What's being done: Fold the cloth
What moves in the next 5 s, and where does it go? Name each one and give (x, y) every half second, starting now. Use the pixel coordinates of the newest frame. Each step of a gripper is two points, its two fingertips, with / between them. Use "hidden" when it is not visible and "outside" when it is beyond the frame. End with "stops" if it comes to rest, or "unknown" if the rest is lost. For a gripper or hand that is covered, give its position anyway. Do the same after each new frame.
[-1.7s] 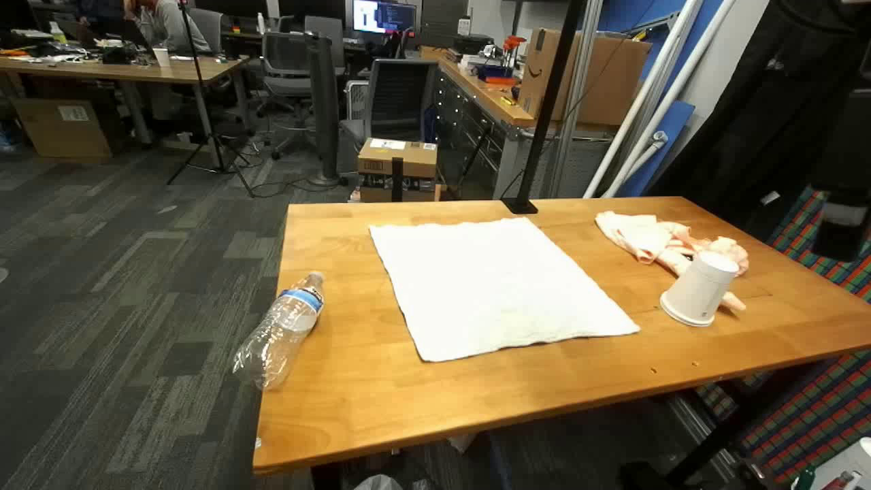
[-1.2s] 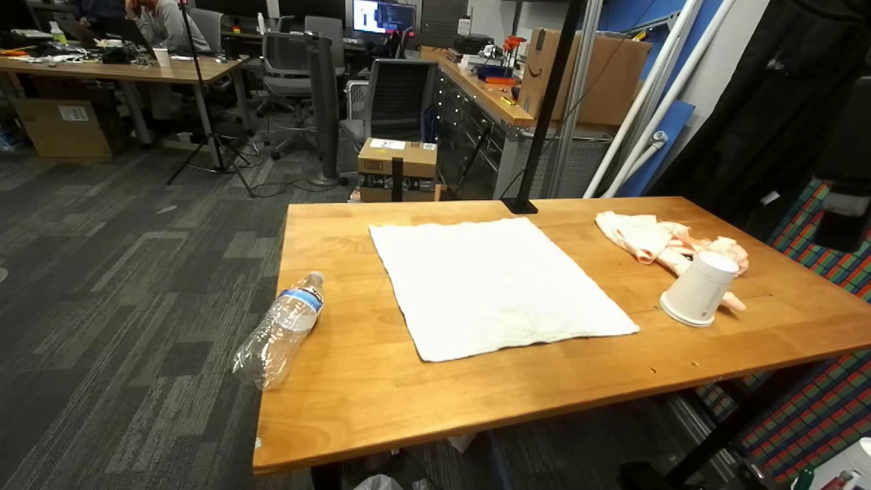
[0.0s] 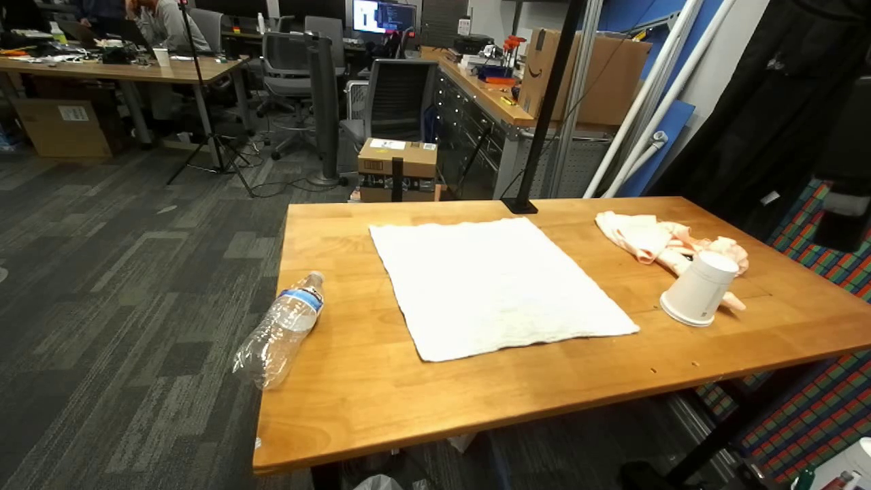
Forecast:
gripper: outside/(837, 246) (816, 223)/(759, 237) (708, 208)/(659, 220) (680, 214)/(640, 238) (662, 234)/(622, 254) (665, 271)/(623, 283) (648, 307)/(601, 311) (645, 327)/(598, 328) (637, 330)/(609, 330) (625, 339)/(622, 339) (614, 330)/(614, 330)

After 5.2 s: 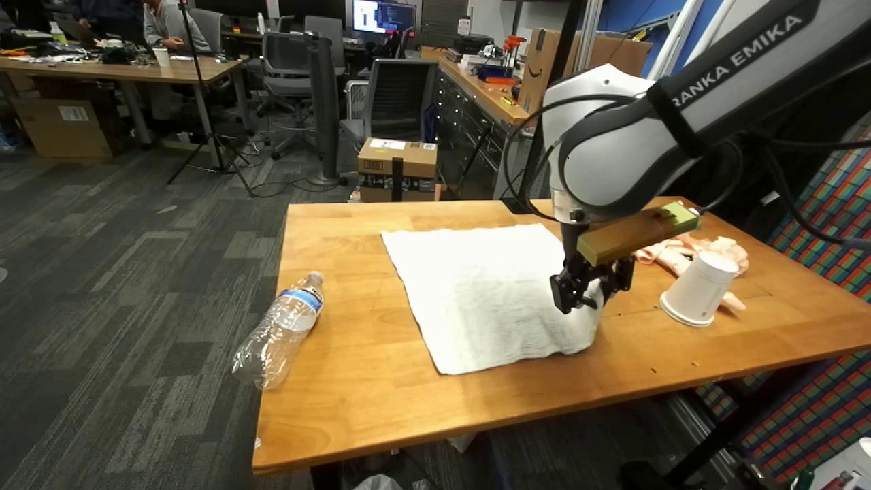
white cloth: (493, 297) (476, 294) (459, 283) (449, 277) stops
gripper: (596, 314)/(596, 314) (516, 270)/(516, 270) (450, 240)/(450, 240) (408, 230)/(408, 230) (412, 220)/(410, 219) (441, 215)/(412, 210) (505, 203)/(460, 198) (534, 191)/(490, 190) (535, 185)/(494, 182) (523, 201)/(485, 198) (529, 227)/(491, 225)

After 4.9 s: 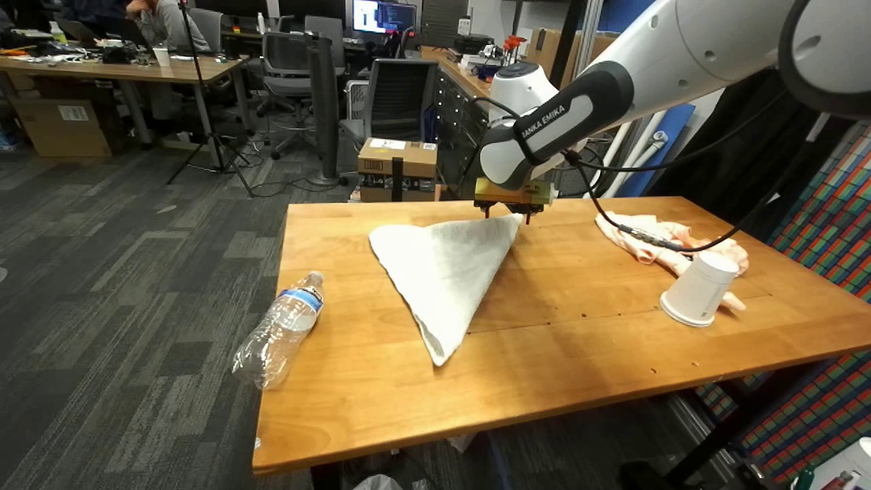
white cloth: (446, 275) (446, 275) (444, 274) (441, 274) (439, 270) (436, 278) (432, 298) stops
gripper: (527, 221)/(490, 218) (524, 236)/(491, 235) (508, 239)/(495, 239) (493, 218)/(488, 218) (476, 191)/(471, 193) (478, 217)/(471, 218) (501, 255)/(467, 264) (524, 264)/(462, 271) stops

